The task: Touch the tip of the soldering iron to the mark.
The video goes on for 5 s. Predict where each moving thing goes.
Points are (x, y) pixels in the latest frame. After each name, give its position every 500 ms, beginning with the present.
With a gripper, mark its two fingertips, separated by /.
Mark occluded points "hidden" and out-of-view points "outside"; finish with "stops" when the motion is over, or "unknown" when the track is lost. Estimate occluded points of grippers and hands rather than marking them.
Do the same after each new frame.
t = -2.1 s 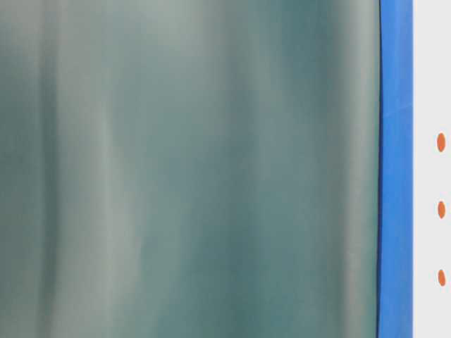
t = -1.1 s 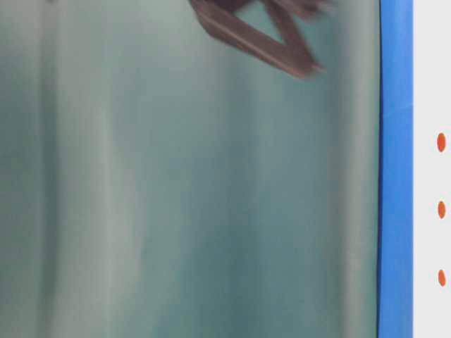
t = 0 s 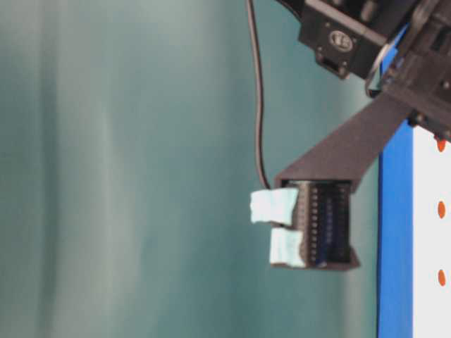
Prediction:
red-handled soldering iron: hidden hidden hidden hidden (424, 169) (365, 164) (320, 155) (328, 137) (325, 110) (323, 104) (338, 114)
black robot gripper: outside outside outside (450, 142)/(450, 146) (450, 125)/(448, 129) (387, 132)/(383, 134) (337, 133)/(332, 135) (343, 113)/(338, 116) (337, 84)/(332, 87) (335, 77)/(330, 80) (349, 88)/(345, 91)

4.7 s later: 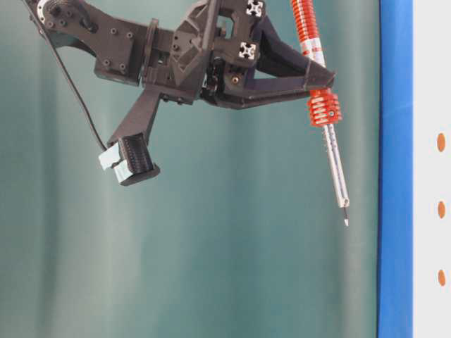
red-handled soldering iron: (323, 104) (349, 122) (387, 147) (408, 156) (413, 158) (413, 160) (413, 161) (414, 160) (385, 161) (318, 163) (289, 138)
black robot gripper: (335, 77)/(330, 80) (360, 96)/(356, 98) (400, 124)/(395, 126) (420, 133)/(416, 135) (426, 134)/(421, 136) (425, 136)/(420, 138) (425, 137)/(420, 139) (426, 136)/(421, 138) (397, 137)/(393, 139) (332, 139)/(327, 141) (302, 113)/(298, 116)

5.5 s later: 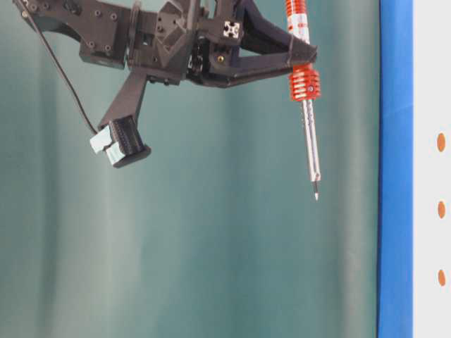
red-handled soldering iron: (304, 80) (328, 79) (394, 90) (402, 93) (411, 95) (412, 95) (412, 95) (354, 107) (314, 99) (318, 70) (322, 40)
black robot gripper: (316, 51)/(313, 56) (339, 51)/(335, 56) (405, 64)/(401, 68) (414, 67)/(409, 70) (422, 69)/(418, 73) (424, 69)/(419, 73) (424, 69)/(419, 73) (367, 82)/(362, 86) (327, 74)/(322, 78) (330, 44)/(325, 47) (333, 13)/(328, 17)

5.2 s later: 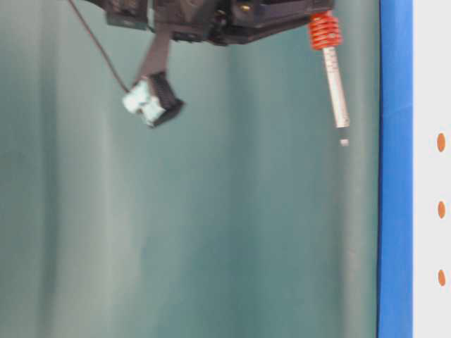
red-handled soldering iron: (324, 27) (366, 28) (407, 29) (414, 25) (411, 22) (409, 23) (408, 24) (396, 27) (298, 32) (297, 32) (323, 4)
black robot gripper: (334, 0)/(330, 4) (377, 1)/(372, 6) (419, 3)/(414, 7) (426, 0)/(421, 2) (423, 0)/(418, 0) (421, 0)/(416, 1) (420, 0)/(415, 2) (409, 1)/(404, 5) (312, 6)/(308, 10) (311, 6)/(307, 11) outside

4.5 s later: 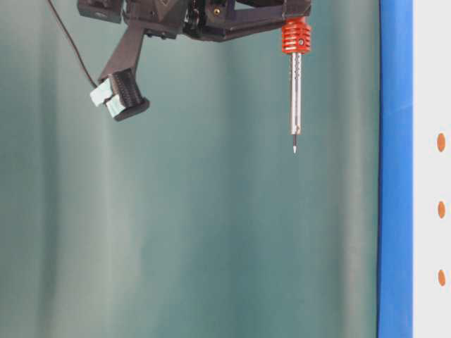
red-handled soldering iron: (296, 33) (321, 4) (373, 18) (396, 105) (414, 175) hidden hidden hidden hidden hidden hidden
black robot gripper: (311, 6)/(307, 11) outside outside outside (450, 129)/(440, 131) outside outside outside outside outside (388, 107)/(365, 116)

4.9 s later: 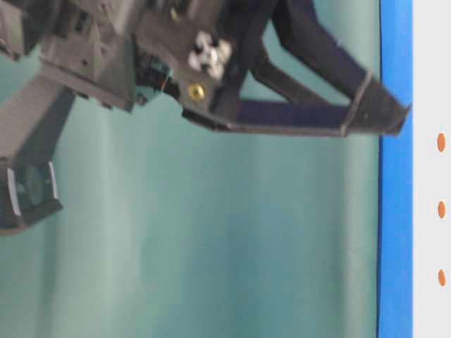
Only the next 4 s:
black robot gripper: (407, 118)/(382, 126) (330, 76)/(312, 83) (254, 33)/(242, 41) (194, 0)/(187, 7) outside outside outside outside outside

